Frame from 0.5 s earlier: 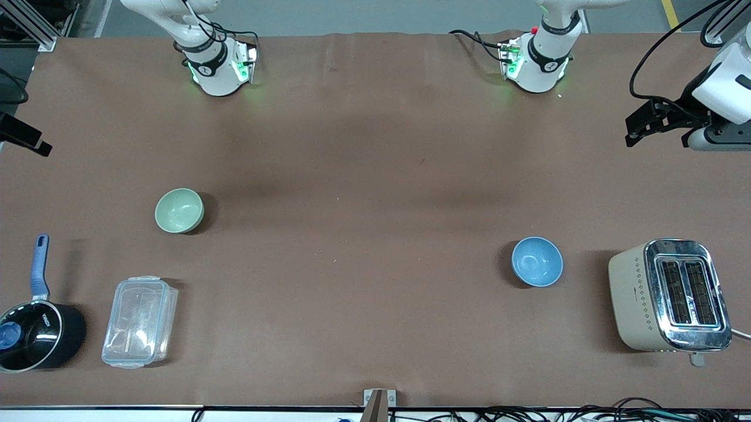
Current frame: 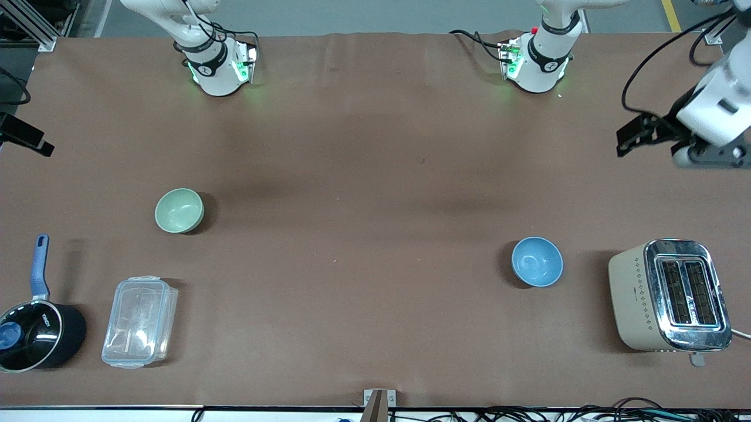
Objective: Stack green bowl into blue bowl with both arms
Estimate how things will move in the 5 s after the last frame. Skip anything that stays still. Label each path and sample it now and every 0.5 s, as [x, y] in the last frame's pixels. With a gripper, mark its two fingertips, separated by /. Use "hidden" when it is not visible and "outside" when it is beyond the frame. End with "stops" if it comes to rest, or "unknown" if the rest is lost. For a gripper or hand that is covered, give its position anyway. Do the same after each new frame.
green bowl: [180, 211] [180, 211] [180, 211] [180, 211] [179, 215] [171, 221] [178, 222] [226, 227] [326, 219] [371, 220] [375, 219]
blue bowl: [537, 261] [537, 261] [537, 261] [535, 263] [498, 261] [421, 240] [378, 223] stops
robot's left gripper: [620, 154]/[669, 155] [563, 242]/[600, 243] [544, 261]/[572, 262] [552, 261]/[561, 261] [528, 270]/[530, 270] [432, 233]/[433, 233] [394, 220]/[397, 220] [392, 235]/[416, 233] [501, 251]/[542, 243] [593, 211]/[642, 207] [618, 170]/[673, 172]
robot's right gripper: [5, 145]/[51, 152] [39, 159]/[81, 166] [112, 204]/[144, 210] [135, 216]/[164, 221] [151, 219]/[162, 222] [156, 219]/[158, 219] [129, 221]/[131, 221] [199, 226]/[202, 226] [303, 214]/[305, 214] [347, 214]/[349, 215] [353, 211]/[355, 211]

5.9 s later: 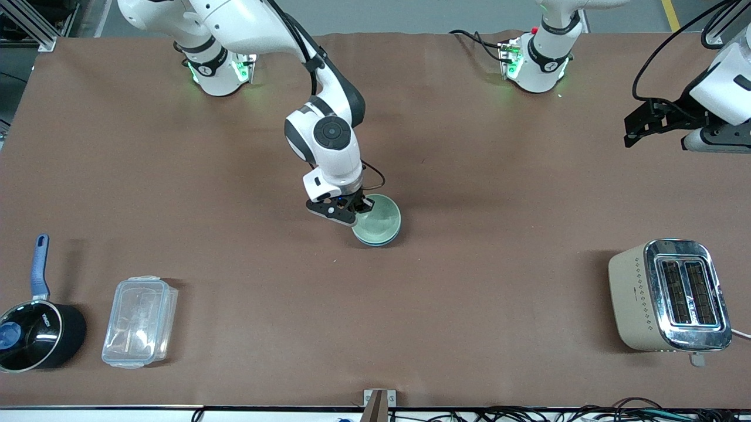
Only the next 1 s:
robot's right gripper: [353, 212]/[354, 213] [336, 215]/[356, 224] [215, 215]/[248, 233]

